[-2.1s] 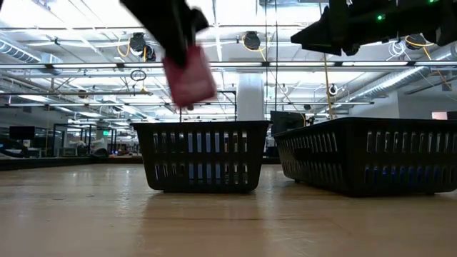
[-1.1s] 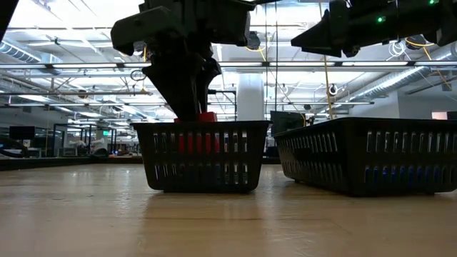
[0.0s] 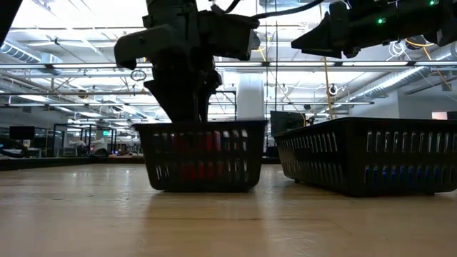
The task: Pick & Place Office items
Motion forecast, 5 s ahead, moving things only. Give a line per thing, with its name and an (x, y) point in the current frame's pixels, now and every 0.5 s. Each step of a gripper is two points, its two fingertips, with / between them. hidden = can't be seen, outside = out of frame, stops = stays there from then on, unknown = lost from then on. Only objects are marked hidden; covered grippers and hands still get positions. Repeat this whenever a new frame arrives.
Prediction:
robot's left gripper: (202, 142)/(196, 144) (206, 141)/(195, 147) (214, 85)/(208, 75) (208, 18)/outside (174, 37)/(170, 18) (165, 55)/(165, 39) (169, 53)/(170, 33) (179, 71)/(186, 53) (183, 116)/(198, 108) (210, 118)/(226, 115) (214, 131)/(231, 129)
robot's right gripper: (293, 50)/(301, 54) (293, 50)/(301, 54) (293, 52)/(301, 55) (293, 50)/(294, 59) (332, 37)/(323, 52) (362, 51)/(348, 67) (380, 42)/(361, 60) (386, 44)/(366, 62) stops

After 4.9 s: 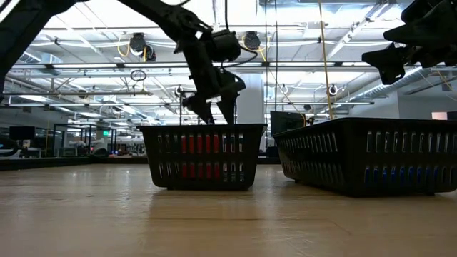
robot's left gripper: (214, 129)/(231, 126) (218, 129)/(222, 133) (230, 126)/(219, 134) (231, 142)/(220, 151) (230, 144)/(223, 149) (229, 145)/(226, 147) (225, 143)/(222, 148) (221, 147)/(219, 150) (221, 148)/(220, 149) (223, 126)/(223, 127) (226, 74)/(223, 72)

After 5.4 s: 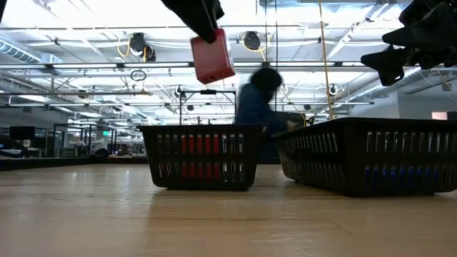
red box: (212, 56) (201, 81) (192, 107) (186, 134) (185, 138) (190, 156) stops
robot's left gripper: (219, 47)/(214, 42) (208, 39)/(202, 30) (203, 91)/(199, 88) (197, 115)/(193, 114) (197, 119)/(193, 118) (199, 141)/(195, 140) (204, 140)/(199, 139) (207, 124)/(199, 115) (221, 18)/outside outside outside

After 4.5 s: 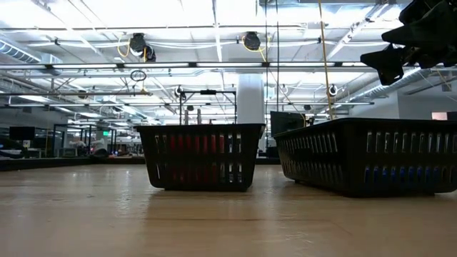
robot's left gripper: outside outside (143, 17)/(133, 3) (115, 17)/(107, 2) (119, 49)/(113, 36) (120, 62)/(115, 52) stops
robot's right gripper: (384, 45)/(364, 63) (384, 45)/(364, 63) (384, 45)/(364, 63) (384, 45)/(364, 63) (384, 45)/(364, 63) (384, 45)/(364, 63) (384, 45)/(364, 61) (381, 12)/(361, 36) (331, 80)/(335, 93) (330, 119)/(342, 119) (332, 151)/(344, 149)

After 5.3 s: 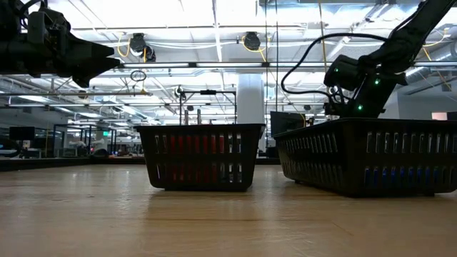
red box with white label: hidden hidden hidden (292, 121) (284, 88) (289, 72) (286, 67) (278, 69) (275, 75) stops
robot's left gripper: (120, 62)/(115, 52) (120, 62)/(115, 52) (120, 62)/(115, 52) (120, 62)/(115, 52) (120, 62)/(115, 52) (116, 38)/(108, 20) (124, 59)/(118, 38) (173, 81)/(173, 59) (252, 93)/(258, 76) (276, 98)/(287, 84) (283, 87)/(288, 79)
robot's right gripper: (335, 162)/(346, 159) (331, 159)/(336, 158) (306, 140)/(310, 142) (291, 121)/(293, 126) (283, 82)/(279, 90) (296, 65)/(287, 75) (293, 65)/(285, 74) (277, 67)/(271, 76) (276, 72)/(270, 81) stops

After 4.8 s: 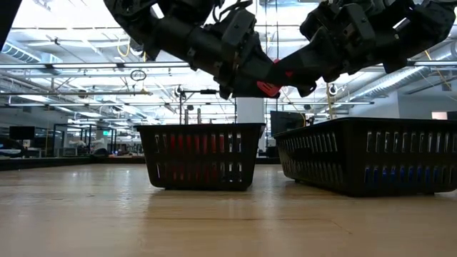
red box with white label: (275, 77) (278, 68) (284, 43) (278, 35) (274, 40) (271, 44) (275, 42) (278, 41) (284, 41) (282, 43) (281, 47)
robot's left gripper: (279, 93)/(288, 81) (285, 80)/(290, 72) (299, 32)/(301, 20) (284, 46)/(286, 36) (281, 48)/(284, 38) (282, 49)/(284, 39) (282, 49)/(285, 37) (282, 51)/(286, 31) (295, 49)/(298, 34) (299, 46)/(304, 32) (291, 59)/(295, 45)
robot's right gripper: (276, 74)/(271, 83) (282, 68)/(277, 77) (301, 64)/(297, 75) (298, 33)/(294, 46) (272, 25)/(269, 39) (264, 34)/(264, 36) (269, 30)/(269, 30) (273, 28)/(273, 28) stops

